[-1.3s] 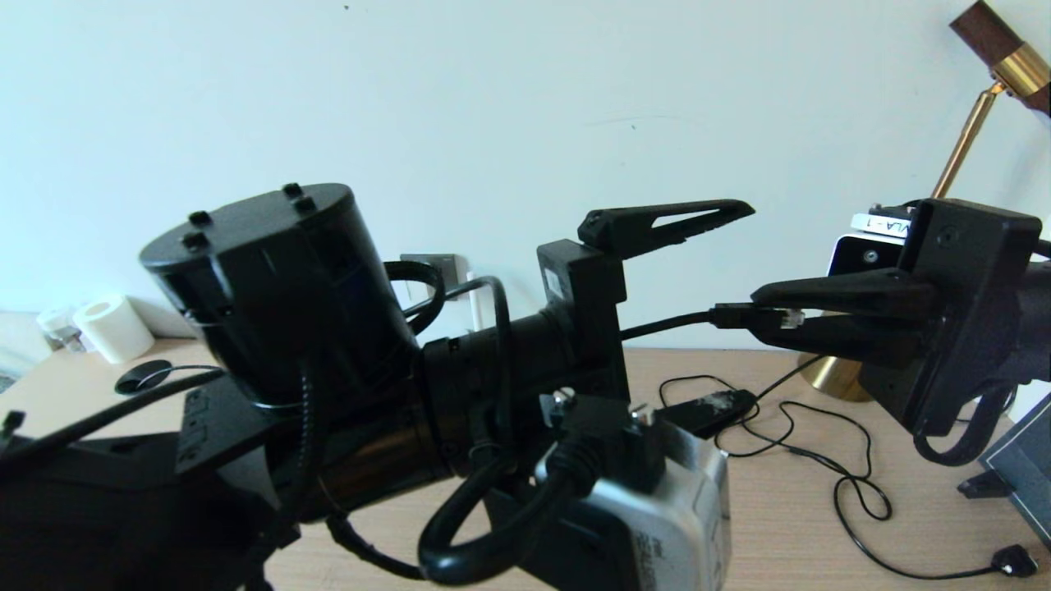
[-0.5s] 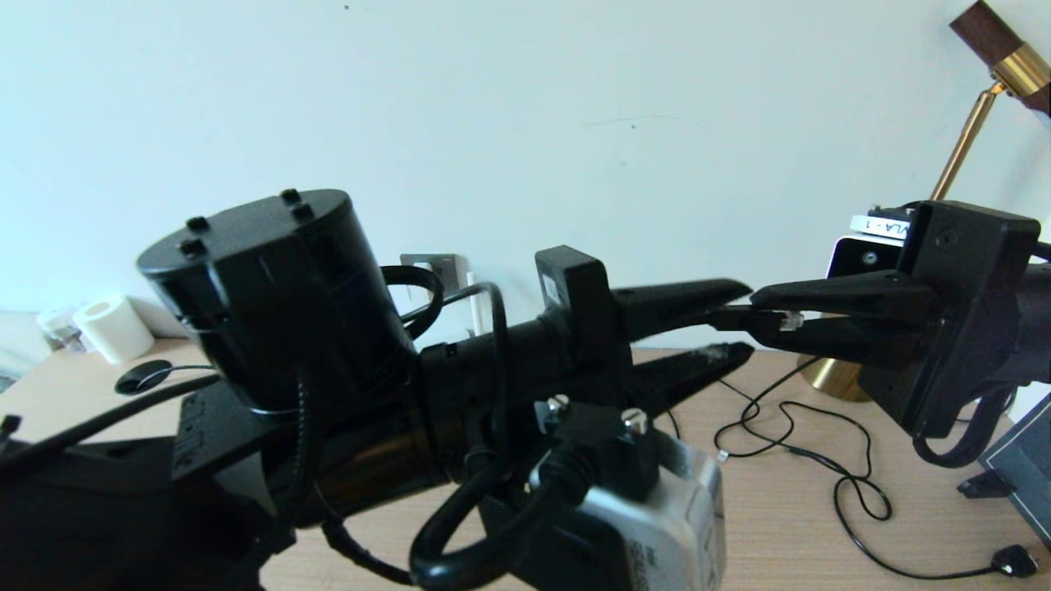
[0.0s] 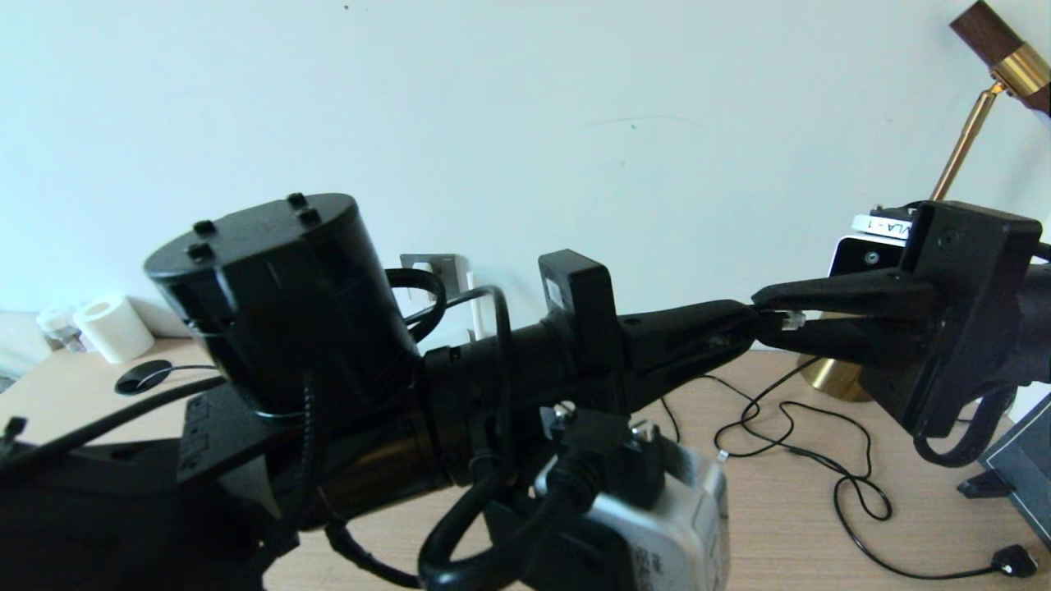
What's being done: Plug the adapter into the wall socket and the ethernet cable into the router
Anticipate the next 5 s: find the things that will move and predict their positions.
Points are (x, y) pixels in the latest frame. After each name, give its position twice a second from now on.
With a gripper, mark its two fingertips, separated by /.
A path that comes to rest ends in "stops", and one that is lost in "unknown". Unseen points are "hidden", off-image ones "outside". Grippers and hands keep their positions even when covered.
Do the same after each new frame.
black ethernet cable: (460, 378) (401, 407) (342, 436) (295, 464) (287, 478) (285, 483) (292, 482) (294, 479) (297, 471) (319, 466) (323, 463)
robot's left gripper: (744, 311)/(744, 318) (702, 358)/(702, 365) (506, 323)/(510, 327) (407, 369)/(410, 369) (384, 409)/(388, 409) (389, 439)/(392, 439) (410, 449)/(413, 449) (417, 426)/(421, 425) (403, 418)/(405, 417) (411, 427)/(414, 426) (439, 442)/(446, 446)
robot's right gripper: (762, 294)/(757, 316) (785, 225)/(753, 334) (892, 298)/(904, 348) outside outside outside outside stops

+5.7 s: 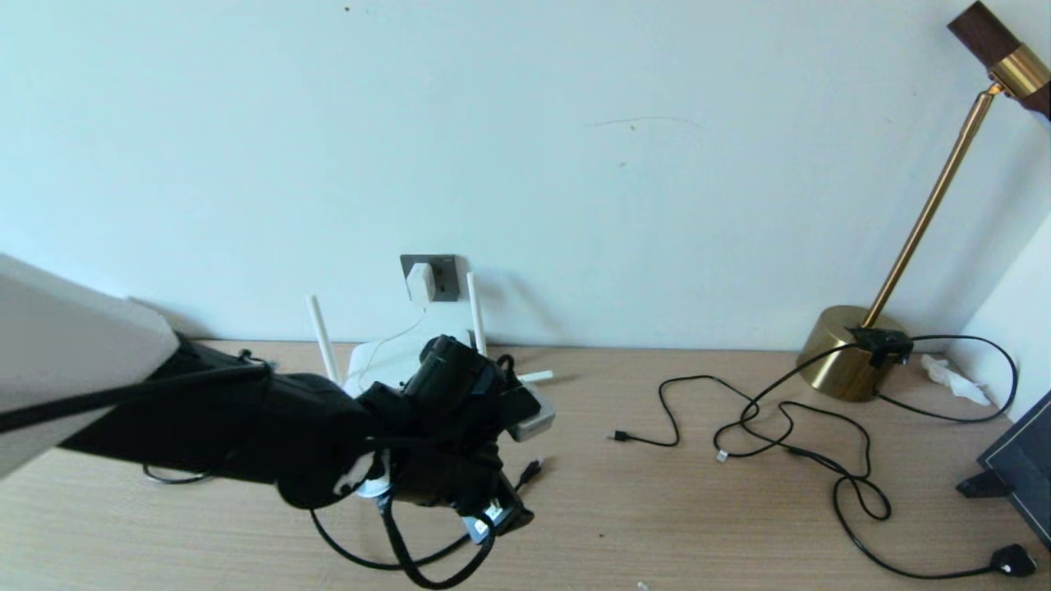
black ethernet cable: (323, 463) (323, 463) (323, 463) (323, 463) (323, 463) (323, 463) (323, 463) (325, 460) (329, 448) (336, 412) (340, 371)
robot's left gripper: (488, 452)/(524, 505) (490, 458)/(531, 521) (490, 472)/(533, 541) (487, 468)/(530, 532) (486, 465)/(530, 526) (488, 459)/(532, 519) (489, 464)/(530, 522) (499, 487)/(514, 509) (508, 499)/(509, 501) (531, 393)/(532, 395) (504, 301)/(506, 304)

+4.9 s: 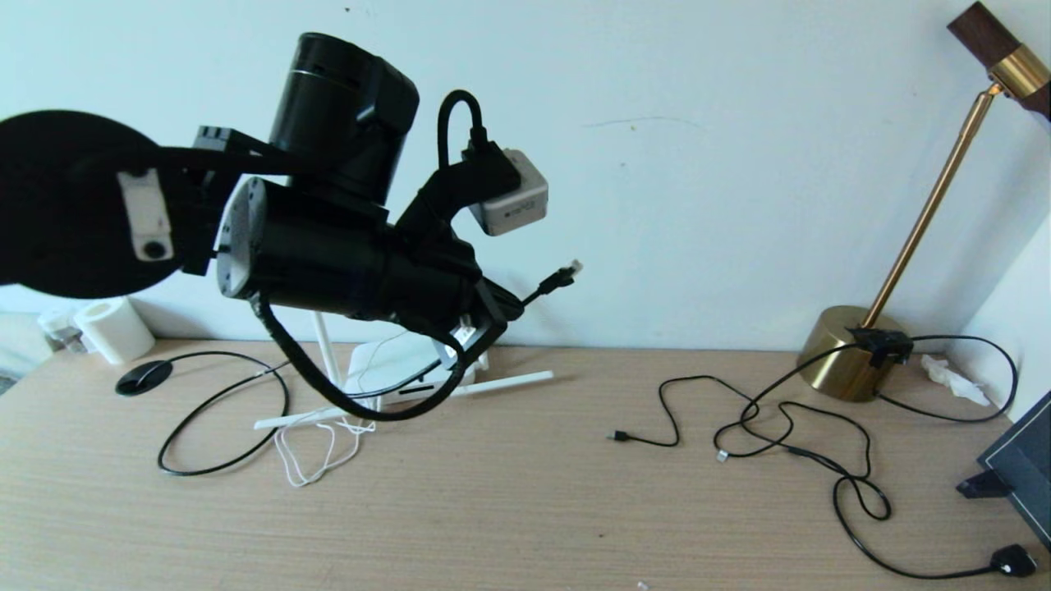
black ethernet cable: (340, 371) (341, 371) (336, 365) (369, 355) (427, 345) hidden hidden hidden hidden hidden hidden
robot's left gripper: (514, 300)/(516, 303) (498, 314)/(500, 318) (470, 326)/(471, 330) (491, 308)/(492, 313) (659, 301)/(660, 306) (706, 327)/(706, 332) (710, 334)/(711, 339) stops
robot's right gripper: outside outside (1032, 362)/(1036, 388) (844, 256)/(831, 306) (804, 257)/(795, 298) (796, 278)/(786, 314) (799, 303)/(785, 330) (791, 326)/(789, 328) (787, 335)/(786, 337) (790, 331)/(784, 343) (798, 328)/(787, 346)

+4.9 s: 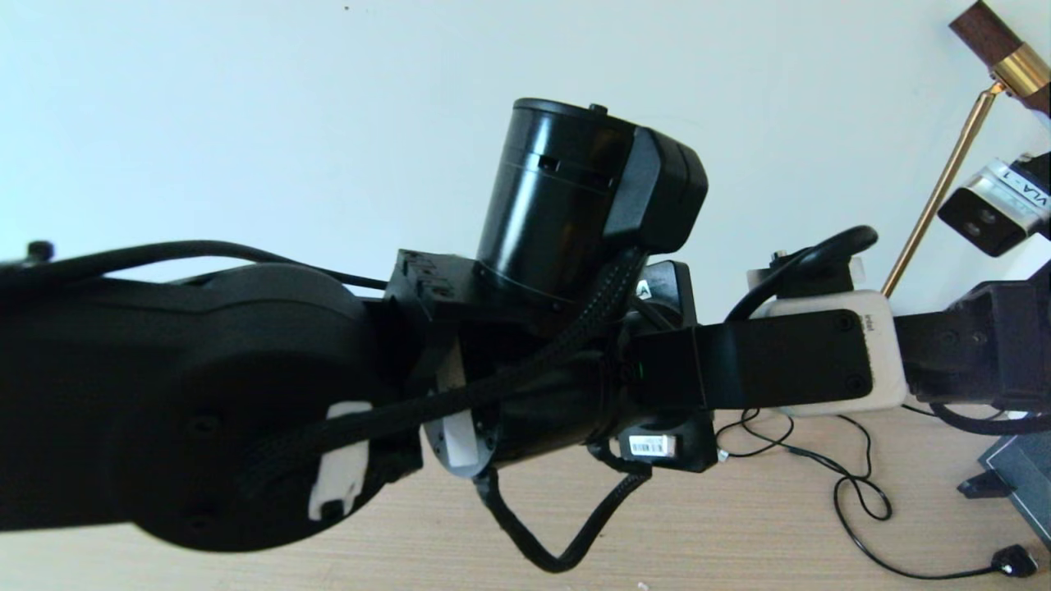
robot's left gripper: (715, 337)/(716, 342) (715, 339)/(715, 343) (711, 343)/(713, 355) (710, 283)/(728, 375) (746, 269)/(760, 418) (784, 238)/(788, 408) (779, 227)/(782, 379) (785, 174)/(784, 330) (774, 205)/(769, 357) (772, 214)/(766, 366) (775, 237)/(770, 356)
robot's right gripper: (798, 327)/(786, 346) (796, 340)/(795, 342) (799, 346)/(797, 348) (802, 325)/(800, 331) (788, 289)/(786, 302) (787, 305)/(786, 319) (802, 301)/(800, 316) stops

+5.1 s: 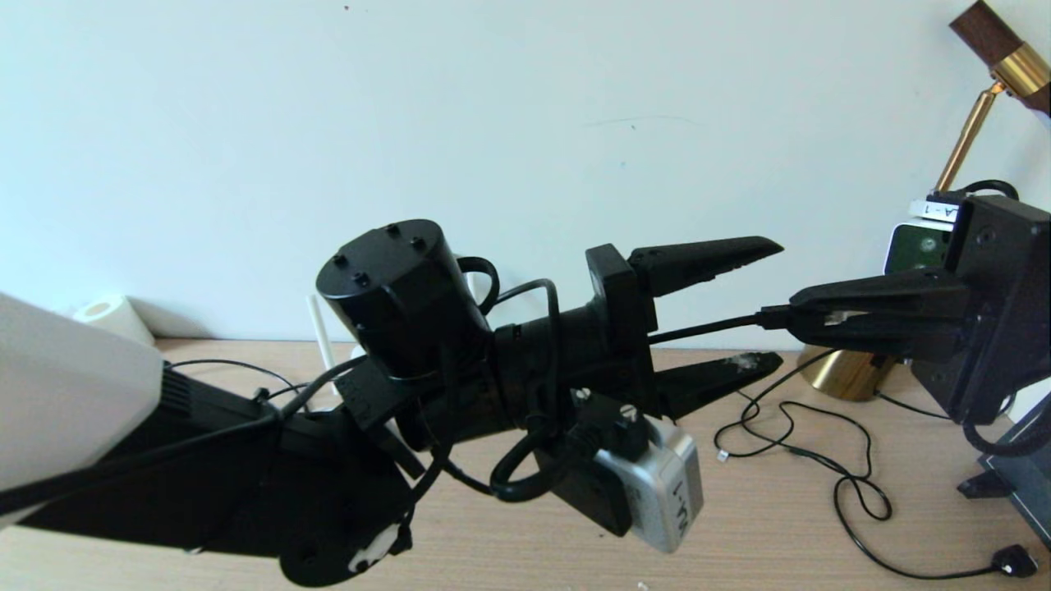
black ethernet cable: (476, 374) (479, 377) (478, 378) (477, 378) (476, 378) (476, 380) (476, 383) (461, 373) (421, 367) (377, 392) (318, 450)
robot's left gripper: (775, 246)/(771, 351) (798, 314)/(798, 319) (798, 317)/(798, 326) (790, 285)/(783, 379) (788, 269)/(779, 392) (783, 335)/(783, 341) (783, 339)/(782, 345) (764, 317)/(765, 324) (674, 277)/(678, 283) (586, 288)/(591, 290) (462, 373)/(467, 374)
robot's right gripper: (800, 297)/(797, 312) (793, 301)/(791, 315) (792, 301)/(790, 316) (793, 302)/(791, 316) (795, 304)/(793, 319) (799, 310)/(797, 325) (802, 301)/(796, 331) (827, 246)/(803, 349) (947, 247)/(917, 328) outside (1031, 562)/outside

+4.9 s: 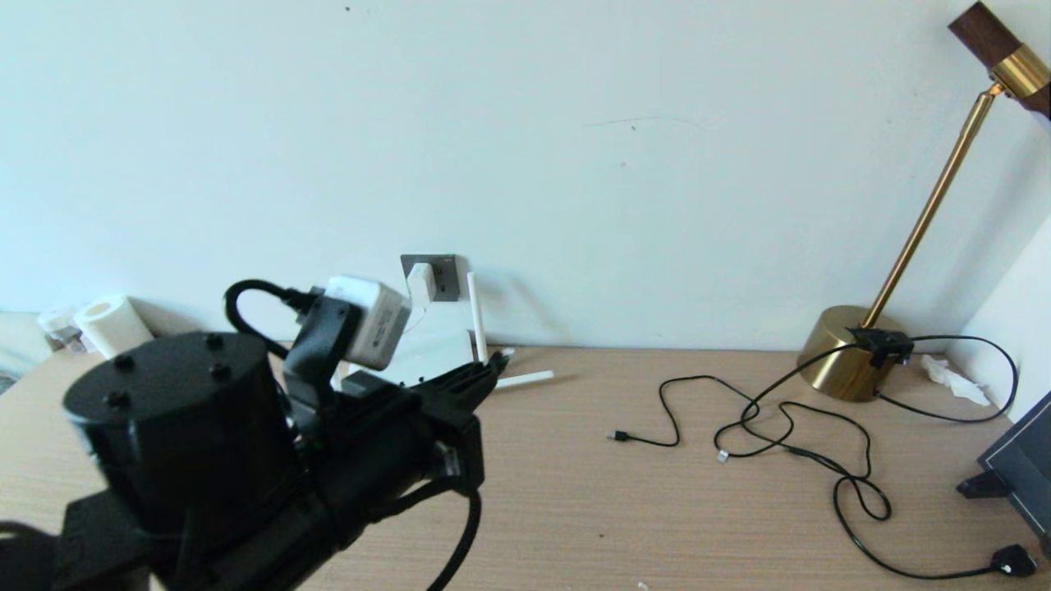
black ethernet cable: (322, 447) (290, 474) (274, 476) (265, 476) (265, 481) (273, 483) (274, 480) (277, 476) stops
robot's left gripper: (477, 356)/(482, 357) (404, 418)/(408, 418) (360, 427)/(364, 427) (348, 429)/(353, 429) (358, 437)/(362, 437) (377, 454)/(381, 454) (378, 436)/(382, 436) (385, 423)/(389, 422) (396, 415)/(399, 415) stops
robot's right gripper: (1047, 528)/outside outside outside outside stops

